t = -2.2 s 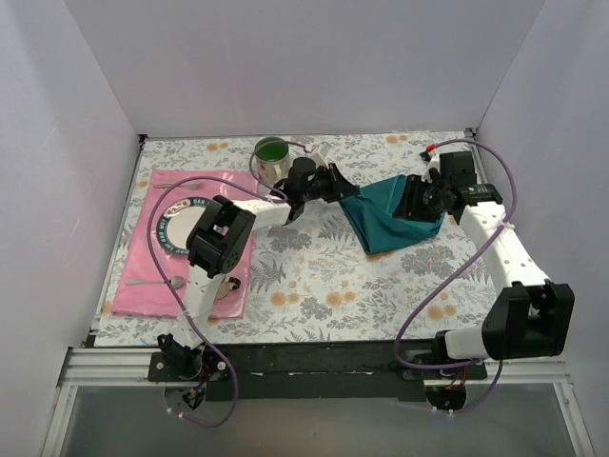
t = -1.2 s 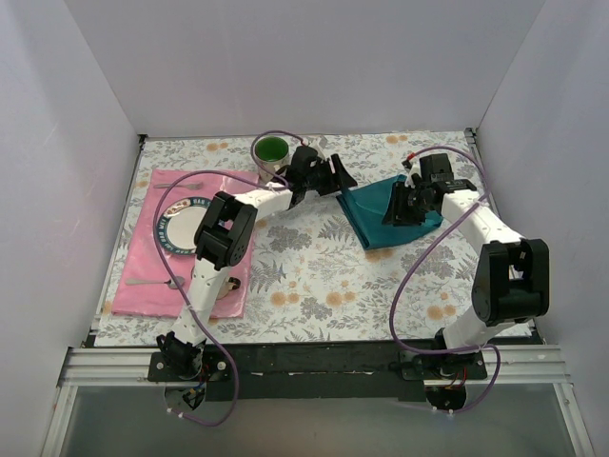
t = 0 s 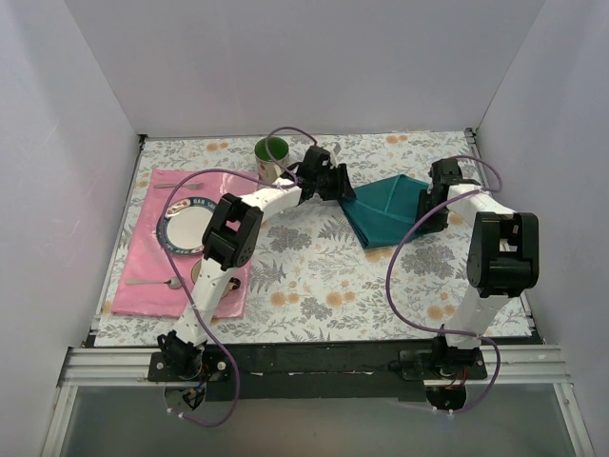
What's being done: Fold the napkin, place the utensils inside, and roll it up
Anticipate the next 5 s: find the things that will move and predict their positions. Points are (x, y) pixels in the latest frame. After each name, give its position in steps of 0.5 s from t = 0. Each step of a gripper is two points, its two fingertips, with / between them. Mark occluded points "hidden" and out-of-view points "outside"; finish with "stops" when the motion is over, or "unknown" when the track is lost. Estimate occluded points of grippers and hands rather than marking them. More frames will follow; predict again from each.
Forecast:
robot's left gripper: (345, 197)/(355, 196) (348, 189)/(361, 188) (337, 202)/(340, 201) (351, 238)/(353, 238) (354, 243)/(356, 243) (359, 239)/(361, 238) (363, 241)/(365, 241) (362, 241)/(364, 241) (345, 227)/(348, 226) (346, 207)/(349, 207) (332, 195)/(340, 192)
robot's right gripper: (417, 229)/(425, 231) (415, 220)/(425, 222) (384, 219)/(396, 220) (373, 225)/(382, 226) (373, 228)/(381, 229) (372, 229)/(379, 230) (371, 232)/(378, 233) (369, 234)/(377, 234) (361, 227)/(369, 226) (355, 237)/(359, 236) (347, 231)/(362, 227)

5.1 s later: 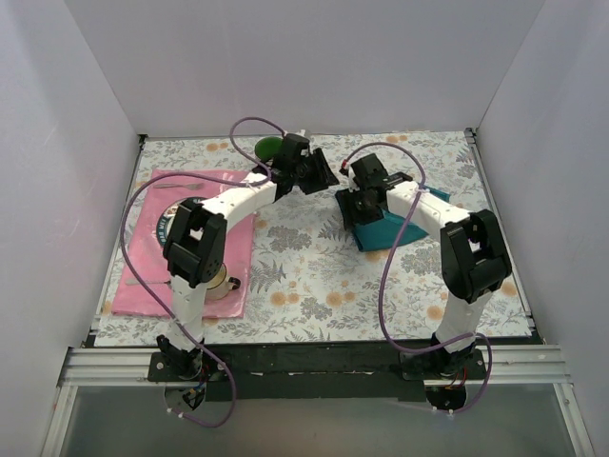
robot's left gripper: (328, 187)/(338, 182) (292, 188)/(304, 179) (291, 192)/(302, 184) (292, 194)/(303, 186) (292, 196)/(303, 188) (294, 197)/(304, 189) (294, 199)/(304, 191) (294, 199)/(305, 191) (305, 208)/(318, 198) (321, 227)/(335, 214) (336, 222)/(351, 206)
robot's right gripper: (345, 228)/(362, 223) (346, 229)/(355, 224) (347, 231)/(357, 224) (349, 232)/(362, 224) (351, 234)/(364, 226) (353, 232)/(362, 227) (352, 234)/(359, 229) (357, 231)/(359, 229) (358, 227)/(358, 227) (354, 226)/(354, 226) (353, 231)/(353, 231)

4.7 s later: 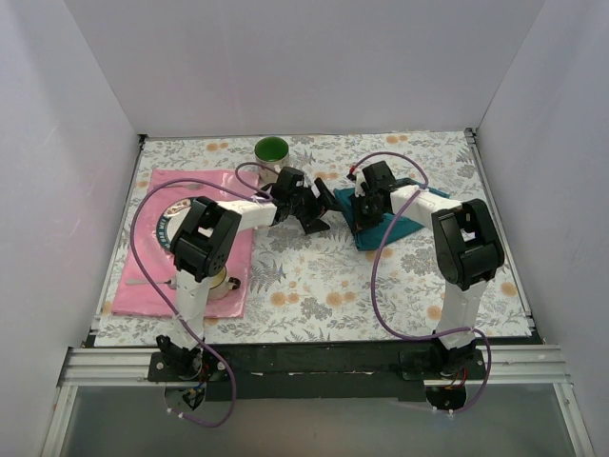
robot's left gripper: (329, 227)/(345, 210) (337, 220)/(352, 203) (332, 219)/(349, 208) (332, 214)/(340, 209) (338, 208)/(342, 205) (342, 199)/(347, 196) (341, 201)/(350, 195) (327, 199)/(345, 187) (309, 207)/(328, 194) (311, 208)/(328, 195) (312, 213)/(329, 200)
robot's right gripper: (353, 231)/(353, 231) (352, 230)/(356, 230) (359, 217)/(370, 216) (379, 228)/(381, 228) (387, 226)/(389, 226) (394, 231)/(395, 231) (391, 232)/(396, 231) (351, 222)/(369, 215) (348, 231)/(366, 223) (351, 233)/(364, 227) (356, 227)/(360, 226)

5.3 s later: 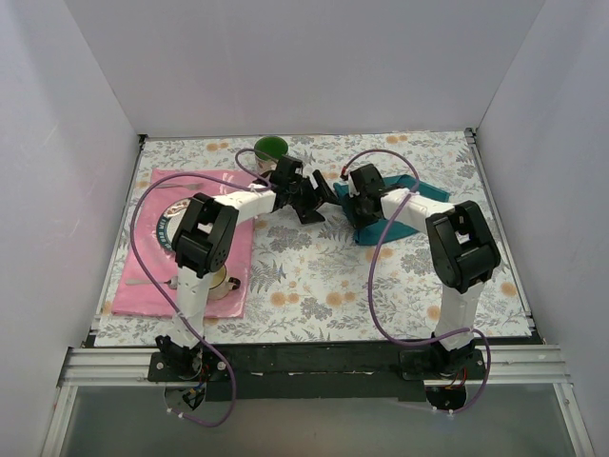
teal cloth napkin: (390, 208) (390, 208) (390, 208) (390, 208) (388, 208) (386, 208) (384, 208) (380, 208) (378, 209) stops
robot's left gripper: (324, 219)/(341, 204) (334, 212)/(349, 195) (346, 211)/(355, 199) (346, 210)/(347, 208) (343, 217)/(345, 215) (343, 222)/(345, 221) (340, 221)/(341, 219) (333, 218)/(342, 211) (321, 218)/(336, 210) (320, 221)/(338, 210) (324, 218)/(340, 207)
robot's right gripper: (357, 226)/(361, 225) (356, 225)/(359, 224) (354, 226)/(358, 225) (355, 227)/(359, 226) (350, 244)/(370, 234) (345, 243)/(360, 232) (354, 232)/(356, 230) (349, 228)/(349, 228) (348, 230)/(348, 230) (348, 234)/(348, 234) (340, 236)/(351, 235)

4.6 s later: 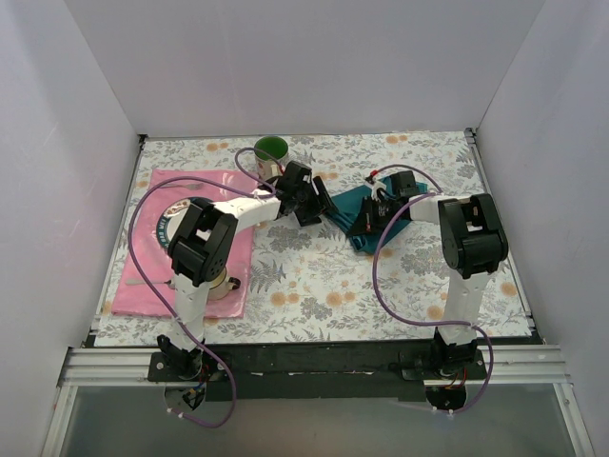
robot's left gripper: (321, 220)/(337, 210) (323, 219)/(340, 209) (323, 220)/(335, 212) (323, 216)/(338, 206) (326, 231)/(327, 230) (341, 250)/(343, 250) (346, 245)/(348, 244) (307, 231)/(314, 226) (309, 220)/(315, 216) (311, 219)/(316, 213) (311, 221)/(321, 212)
robot's right gripper: (348, 234)/(348, 234) (342, 234)/(354, 233) (380, 227)/(387, 227) (388, 230)/(398, 231) (370, 226)/(381, 225) (372, 224)/(384, 223) (366, 219)/(379, 217) (340, 237)/(359, 226) (344, 251)/(356, 240) (354, 248)/(357, 245) (357, 240)/(357, 240)

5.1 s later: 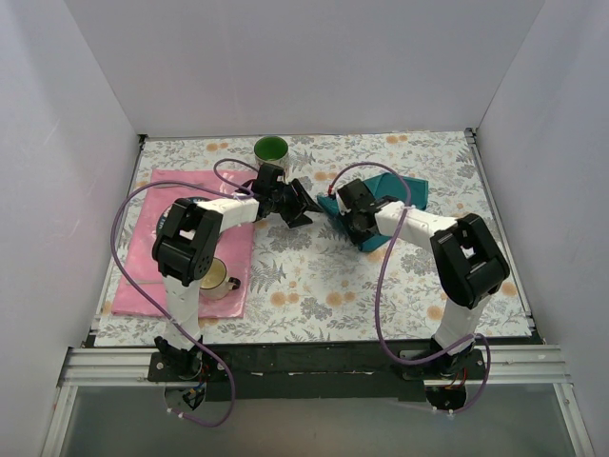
robot's left gripper: (312, 221)/(322, 211) (320, 226)/(330, 215) (328, 227)/(339, 216) (335, 224)/(348, 211) (341, 220)/(349, 211) (343, 221)/(344, 219) (345, 220)/(346, 219) (343, 220)/(344, 218) (343, 220)/(344, 218) (340, 221)/(344, 217) (333, 221)/(342, 213)
robot's right gripper: (357, 240)/(357, 240) (359, 239)/(359, 239) (359, 238)/(359, 238) (361, 237)/(361, 237) (361, 237)/(361, 237) (359, 238)/(362, 237) (345, 226)/(360, 216) (346, 234)/(360, 221) (350, 231)/(355, 226) (351, 229)/(351, 229) (347, 226)/(347, 226)

